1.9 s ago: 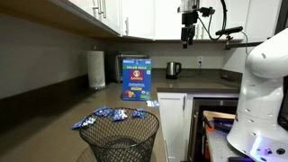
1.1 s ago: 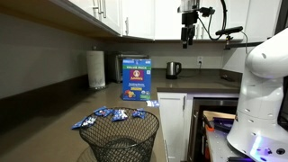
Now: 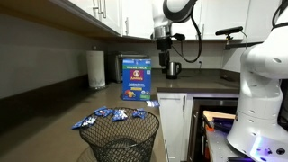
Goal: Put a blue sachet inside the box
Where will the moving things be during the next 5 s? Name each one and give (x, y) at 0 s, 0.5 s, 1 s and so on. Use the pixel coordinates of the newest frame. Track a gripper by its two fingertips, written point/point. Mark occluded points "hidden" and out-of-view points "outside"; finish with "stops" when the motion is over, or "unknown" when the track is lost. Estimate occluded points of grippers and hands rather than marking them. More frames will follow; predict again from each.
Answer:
gripper: (168, 70)/(165, 73) (161, 80)/(159, 85) (158, 87)/(156, 93) (155, 89)/(153, 95) (156, 95)/(154, 102) (156, 97)/(153, 105) (156, 101)/(154, 107) (154, 102)/(152, 106) (151, 102)/(151, 104) (149, 101)/(149, 103) (149, 98)/(147, 103)

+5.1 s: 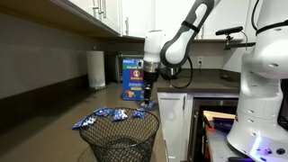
blue and white sachet: (148, 104) (148, 104) (147, 105) (146, 105) (146, 99) (146, 91) (147, 73) (146, 60) (145, 54) (143, 51) (141, 54)
gripper: (149, 97)/(147, 103) (149, 99)/(147, 106) (149, 103)/(147, 107) (146, 104)/(146, 106) (145, 102)/(144, 104) (146, 89)/(146, 91) (148, 72)/(147, 73) (147, 60)/(147, 60) (145, 51)/(144, 52) (144, 49)/(143, 50) (141, 54)/(140, 55)

